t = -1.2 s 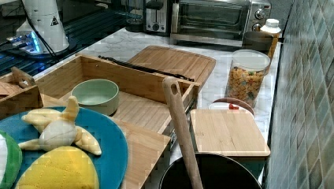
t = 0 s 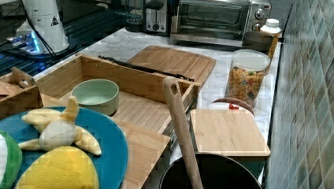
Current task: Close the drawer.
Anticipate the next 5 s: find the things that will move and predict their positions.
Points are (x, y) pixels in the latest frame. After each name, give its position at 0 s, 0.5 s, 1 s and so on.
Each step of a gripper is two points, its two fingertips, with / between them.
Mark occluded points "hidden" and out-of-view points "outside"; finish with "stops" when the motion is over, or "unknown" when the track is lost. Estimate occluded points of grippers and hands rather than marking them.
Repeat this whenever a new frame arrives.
wooden drawer with black handle: (115, 97) (115, 97) (115, 97) (115, 97) (115, 97) (112, 99) (110, 102) (98, 116) (86, 130) (78, 139) (74, 144)
light green bowl: (95, 98) (95, 98) (95, 98) (95, 98) (95, 98) (92, 100) (88, 102) hidden hidden hidden hidden
black robot gripper: outside outside outside (168, 56)/(170, 55) (155, 67)/(157, 65) (149, 72)/(151, 70) (142, 78)/(145, 76) (131, 90)/(134, 88) (120, 102)/(123, 100) (114, 110)/(116, 107) (110, 114)/(113, 111)

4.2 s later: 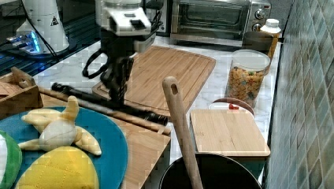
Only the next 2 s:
wooden drawer with black handle: (81, 136) (77, 141) (72, 147) (70, 149) (70, 149)
black robot gripper: (116, 107)/(118, 104) (112, 111)/(115, 109) (108, 115)/(112, 113) stops

